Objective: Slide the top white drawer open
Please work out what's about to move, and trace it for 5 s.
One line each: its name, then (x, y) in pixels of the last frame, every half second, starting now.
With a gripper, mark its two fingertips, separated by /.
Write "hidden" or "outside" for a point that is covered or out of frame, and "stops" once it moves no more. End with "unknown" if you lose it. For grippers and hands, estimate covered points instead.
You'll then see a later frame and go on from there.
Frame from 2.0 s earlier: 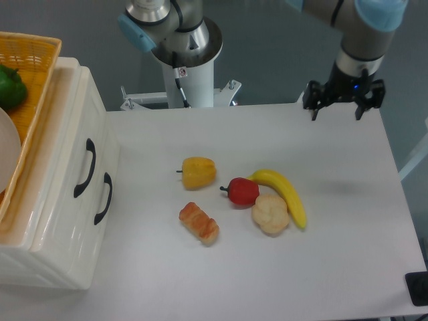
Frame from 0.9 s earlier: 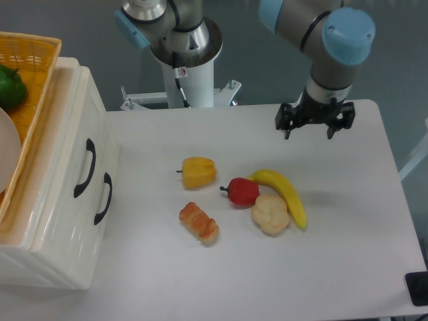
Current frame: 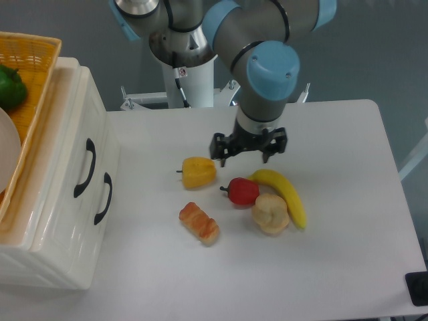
gripper: (263, 160)/(224, 164) (214, 166)/(174, 168) (168, 169)/(125, 170) (144, 173)/(101, 171) (142, 174)/(100, 171) (140, 176)/(97, 168) (135, 177)/(93, 169) (134, 177)/(92, 169) (130, 177)/(88, 169) (131, 178)/(89, 170) (136, 178)/(95, 171)

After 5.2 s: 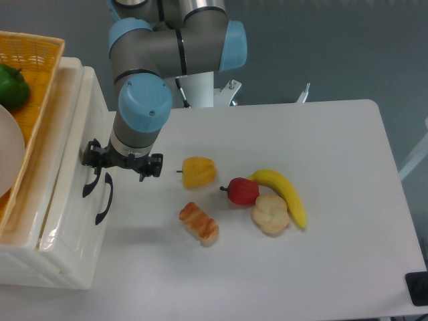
white drawer with black handle: (33, 168) (41, 169) (52, 169) (64, 169) (77, 169) (90, 169) (104, 169) (107, 169) (105, 170) stops
gripper: (138, 178)/(97, 171) (148, 177)/(107, 172) (149, 173)/(108, 168) (169, 172)/(129, 169) (183, 172)/(143, 171) (198, 172)/(157, 171) (211, 169)/(171, 169) (214, 169)/(176, 170) (208, 171)/(170, 171) (211, 168)/(174, 169) (232, 164)/(196, 165)

